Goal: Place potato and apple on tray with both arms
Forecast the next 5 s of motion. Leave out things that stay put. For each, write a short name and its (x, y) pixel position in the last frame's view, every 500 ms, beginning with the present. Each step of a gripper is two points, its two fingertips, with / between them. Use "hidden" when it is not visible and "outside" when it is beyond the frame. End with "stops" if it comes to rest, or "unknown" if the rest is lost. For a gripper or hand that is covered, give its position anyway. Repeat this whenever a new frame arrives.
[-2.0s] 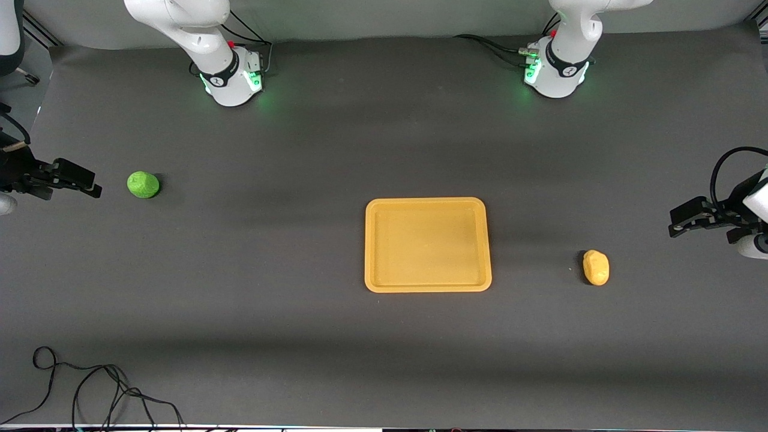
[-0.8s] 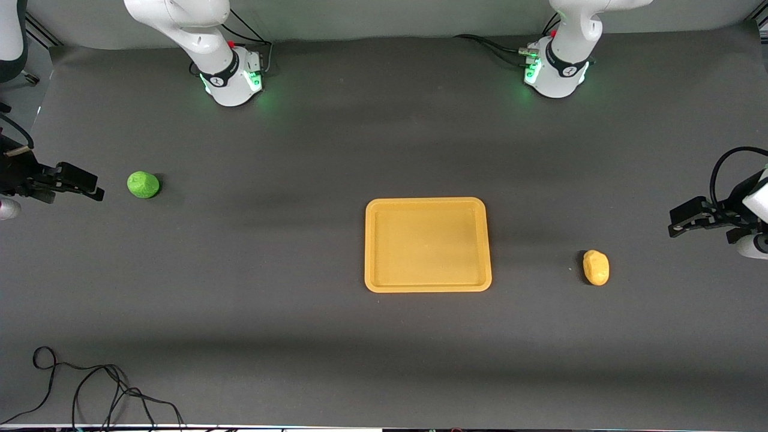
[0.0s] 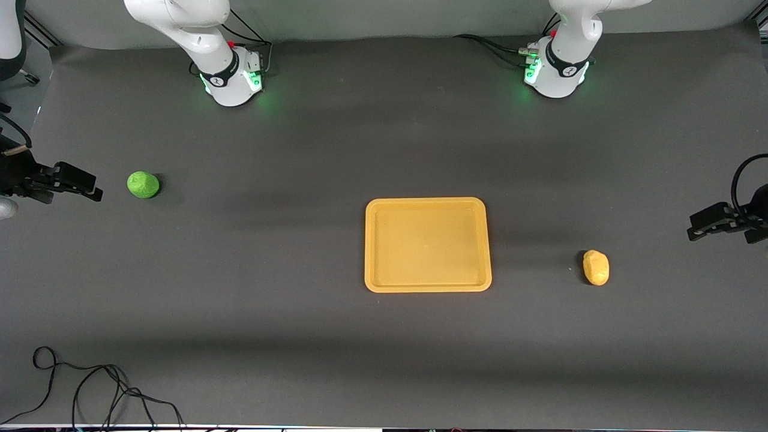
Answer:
green apple: (143, 185) (143, 185) (143, 185) (143, 185) (143, 185) (143, 185) (143, 185) (143, 185) (142, 186) (107, 202) (50, 208)
yellow potato: (595, 266) (595, 266) (595, 266) (592, 266) (570, 263) (558, 262) hidden hidden hidden (468, 240) (468, 240)
robot's left gripper: (691, 236)/(745, 238) (660, 265)/(703, 265) (582, 260)/(616, 262) (587, 269)/(613, 273) (586, 270)/(607, 272) (498, 256)/(519, 256) (461, 242)/(480, 242) (463, 244)/(481, 244) (459, 247)/(488, 247) (503, 259)/(542, 257) (631, 219)/(682, 222)
robot's right gripper: (53, 199)/(99, 197) (28, 190)/(74, 187) (10, 162)/(49, 159) (41, 146)/(77, 141) (73, 162)/(106, 158) (94, 178)/(125, 176) (107, 184)/(136, 182) (122, 186)/(149, 184) (132, 187)/(152, 185) (107, 206)/(127, 202) (28, 210)/(56, 204)

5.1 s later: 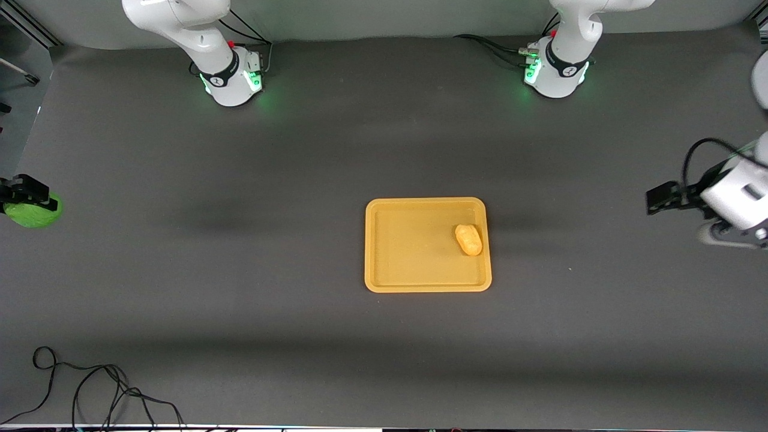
green apple: (34, 209) (162, 224) (318, 233) (413, 213) (422, 235) (420, 244) stops
robot's left gripper: (651, 210)/(704, 214) (684, 195)/(741, 199) (695, 201)/(751, 204) (695, 206)/(751, 210) (691, 206)/(745, 211) stops
robot's right gripper: (25, 213)/(55, 207) (129, 238)/(160, 235) (311, 231)/(339, 233) (406, 205)/(431, 205) (410, 237)/(432, 237) (406, 244)/(434, 244) (407, 231)/(444, 231) (347, 203)/(392, 205) (193, 208)/(238, 208) (70, 198)/(114, 197) (46, 196)/(91, 194)

